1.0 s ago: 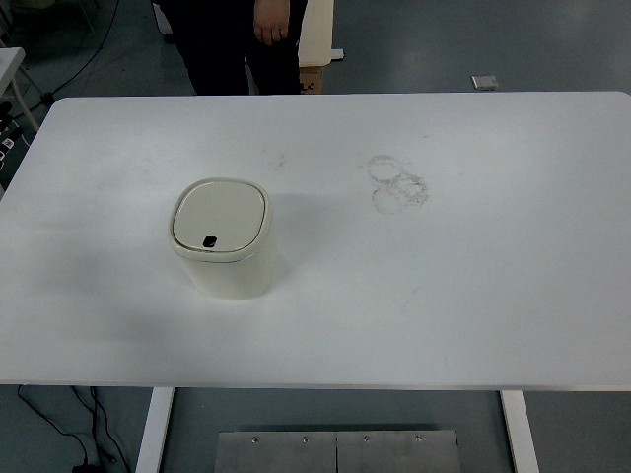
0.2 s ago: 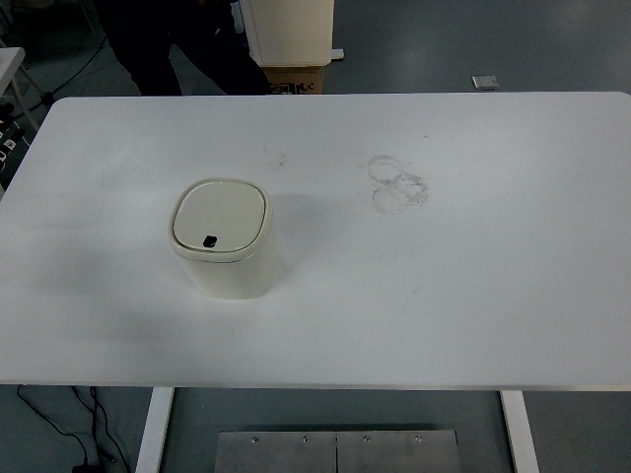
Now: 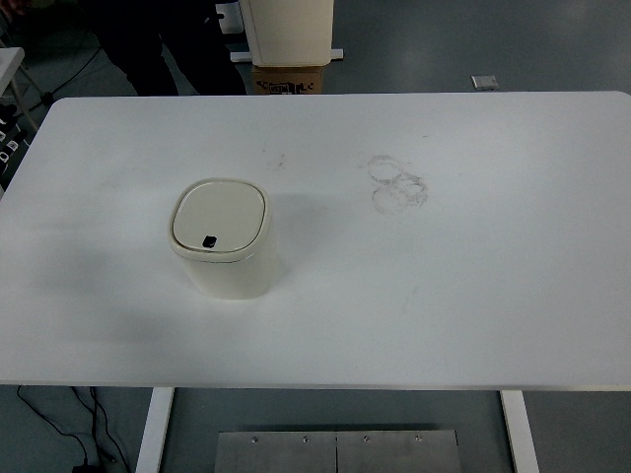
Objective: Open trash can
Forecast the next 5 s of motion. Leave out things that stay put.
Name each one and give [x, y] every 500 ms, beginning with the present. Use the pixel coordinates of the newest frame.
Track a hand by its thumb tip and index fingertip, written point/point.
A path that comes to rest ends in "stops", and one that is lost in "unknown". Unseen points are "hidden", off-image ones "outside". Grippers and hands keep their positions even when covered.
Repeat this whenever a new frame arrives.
black and white robot hand: [24, 133]/[14, 108] outside [37, 108]/[32, 91] [66, 110]/[63, 93] [108, 131]/[107, 107] [127, 155]/[129, 127] [160, 181]/[168, 145] [189, 214]/[203, 170] [196, 229]/[214, 180] [193, 236]/[211, 182] [190, 253]/[211, 198]

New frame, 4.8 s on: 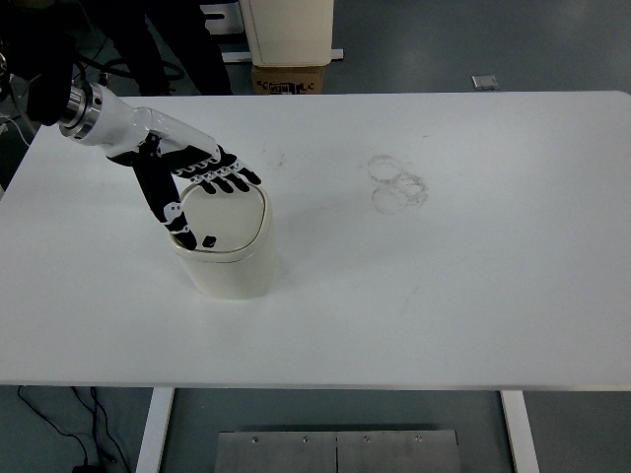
cream trash can lid: [219, 216] [219, 216] [219, 216] [219, 216] [218, 212] [217, 189] [218, 161] stops
black and white robot hand: [193, 247]/[214, 192] [184, 261]/[206, 206] [175, 274]/[197, 221] [177, 281]/[199, 228] [178, 276]/[201, 223] [181, 224]/[196, 173] [162, 138]/[165, 101] [105, 88]/[104, 66] [67, 61]/[66, 44] outside [28, 126]/[20, 102]

